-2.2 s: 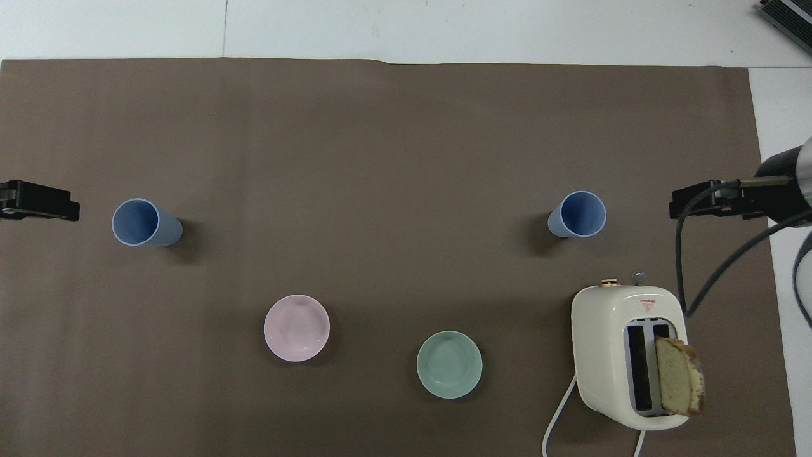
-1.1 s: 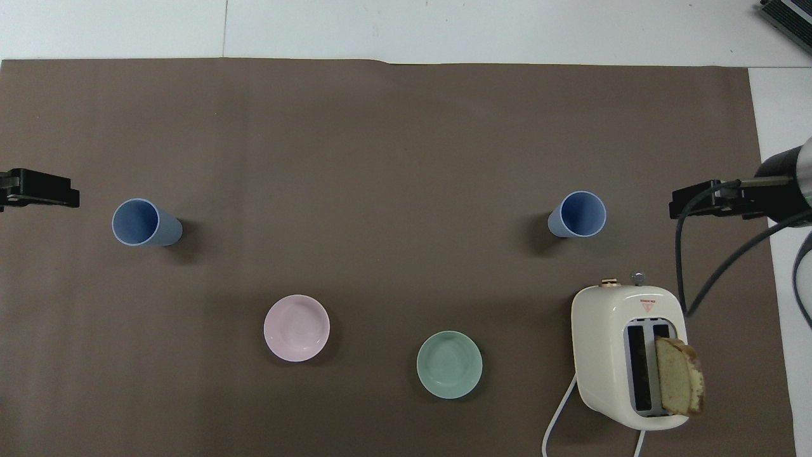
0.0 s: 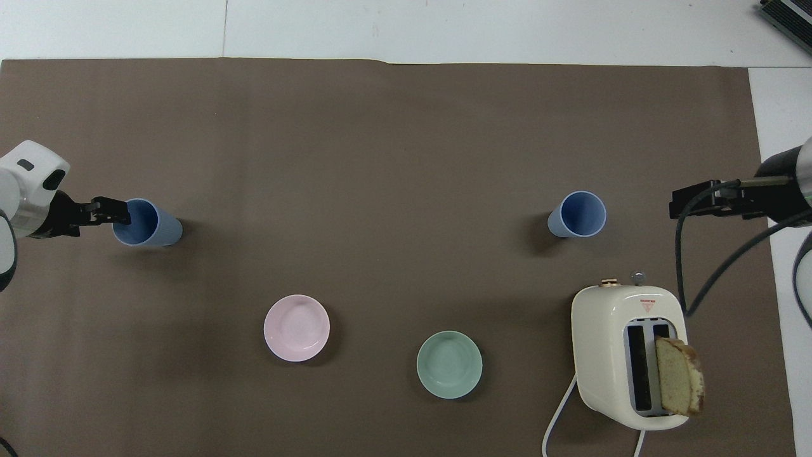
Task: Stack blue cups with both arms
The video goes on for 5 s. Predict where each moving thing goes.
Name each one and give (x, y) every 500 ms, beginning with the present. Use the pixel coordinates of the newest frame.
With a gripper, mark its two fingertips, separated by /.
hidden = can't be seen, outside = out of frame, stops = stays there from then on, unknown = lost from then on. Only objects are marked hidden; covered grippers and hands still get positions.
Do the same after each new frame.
blue cup: (146, 223) (146, 223) (142, 214) (134, 196) (232, 194) (355, 192) (364, 194) (367, 197) (377, 207) stops
robot's left gripper: (126, 218)/(78, 229) (140, 225)/(94, 237) (129, 224)/(123, 226) (115, 180)/(113, 181) (241, 170)/(239, 170) (339, 195)/(337, 196) (349, 201)/(347, 201) (357, 207)/(356, 208) (370, 202)/(343, 209) (293, 157)/(243, 173) (176, 169)/(116, 176)
robot's right gripper: (743, 211)/(675, 211) (743, 211)/(675, 211) (743, 211)/(675, 211) (743, 211)/(675, 211) (743, 211)/(675, 211) (743, 211)/(675, 211) (743, 211)/(675, 211) (744, 211)/(676, 210) (729, 211)/(664, 210) (669, 211)/(615, 210) (645, 211)/(596, 210)

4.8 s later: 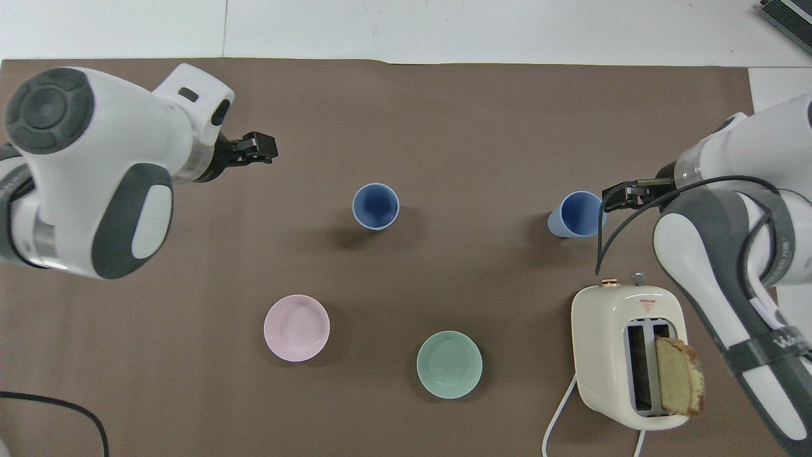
blue cup: (577, 215) (577, 215) (577, 215) (581, 216) (555, 191) (525, 185) (426, 179) (412, 182) (384, 193) (376, 199) (373, 201)
robot's left gripper: (209, 159)/(152, 171) (131, 196)/(65, 196) (106, 218)/(33, 217) (93, 226)/(18, 225) (86, 231)/(8, 229) stops
robot's right gripper: (650, 210)/(601, 210) (633, 218)/(587, 217) (617, 226)/(586, 226) (600, 221)/(598, 221) (580, 195)/(577, 195) (516, 188)/(513, 187) (452, 183)/(448, 183) (416, 194)/(412, 193) (403, 200)/(400, 200) stops

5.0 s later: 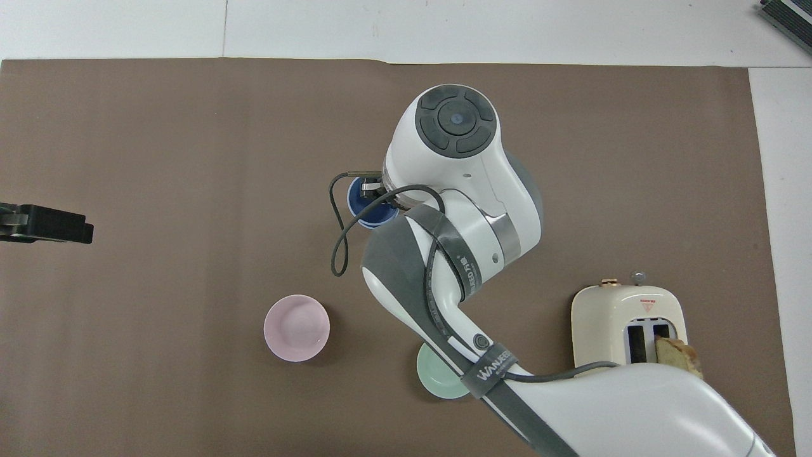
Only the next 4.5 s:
robot's right gripper: (401, 204)/(398, 204) (400, 204)/(397, 204) (409, 206)/(390, 204) (435, 200)/(385, 196) (532, 162)/(476, 163) (652, 144)/(590, 153) (713, 169)/(646, 175) (723, 201)/(654, 202) (727, 213)/(657, 214) (726, 213)/(656, 214)

